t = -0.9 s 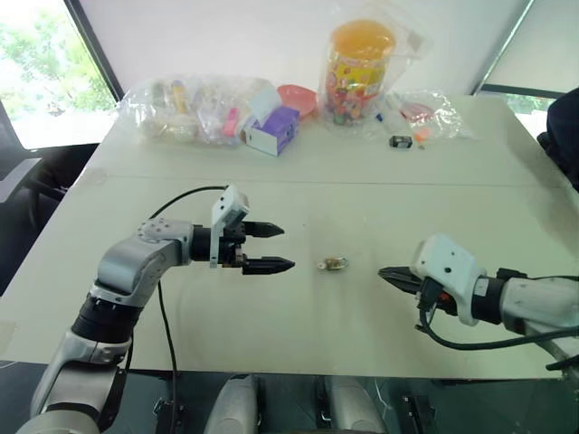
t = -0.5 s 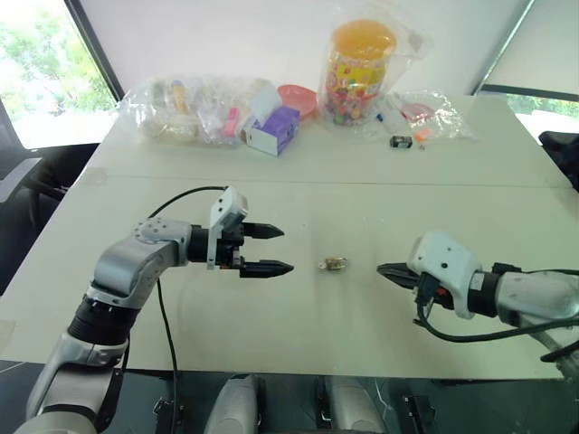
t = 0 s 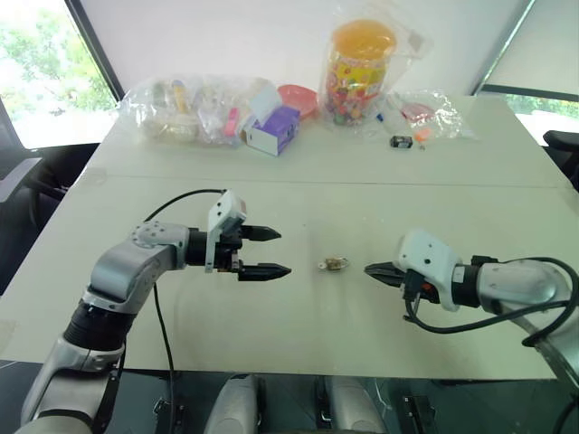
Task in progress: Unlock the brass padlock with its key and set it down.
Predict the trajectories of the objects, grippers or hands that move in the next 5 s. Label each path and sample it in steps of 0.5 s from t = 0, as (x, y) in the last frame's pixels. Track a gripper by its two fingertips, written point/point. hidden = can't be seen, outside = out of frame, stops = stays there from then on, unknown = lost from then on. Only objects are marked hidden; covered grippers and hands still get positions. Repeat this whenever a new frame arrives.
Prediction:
brass padlock: (336, 263) (336, 263) (336, 263) (332, 263) (329, 250) (328, 249) (329, 248) (330, 248) (326, 249) (321, 248) (320, 247)
small silver key: (322, 265) (322, 265) (322, 265) (317, 263) (311, 252) (309, 250) (310, 250) (311, 250) (308, 250) hidden hidden
left gripper: (281, 236)/(291, 270) (285, 233)/(297, 269) (280, 240)/(292, 276) (280, 241)/(292, 278) (293, 231)/(304, 263) (308, 240)/(313, 259) (310, 244)/(313, 255) (312, 249)/(314, 252) (311, 249)/(312, 252) (311, 239)/(316, 250) (313, 236)/(320, 248)
right gripper: (365, 267)/(364, 270) (349, 242)/(343, 285) (333, 246)/(329, 280) (327, 256)/(324, 270) (322, 241)/(322, 259) (320, 240)/(320, 257) (321, 239)/(321, 256) (322, 239)/(322, 256) (318, 241)/(318, 257) (313, 241)/(313, 257) (311, 240)/(312, 256)

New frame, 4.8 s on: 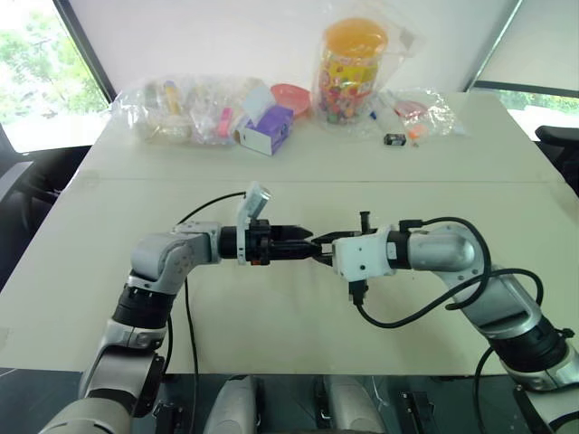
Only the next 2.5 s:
right gripper: (311, 241)/(311, 257) (312, 238)/(312, 255) (320, 225)/(318, 245) (327, 215)/(322, 233) (325, 234)/(325, 239) (354, 253)/(352, 257)

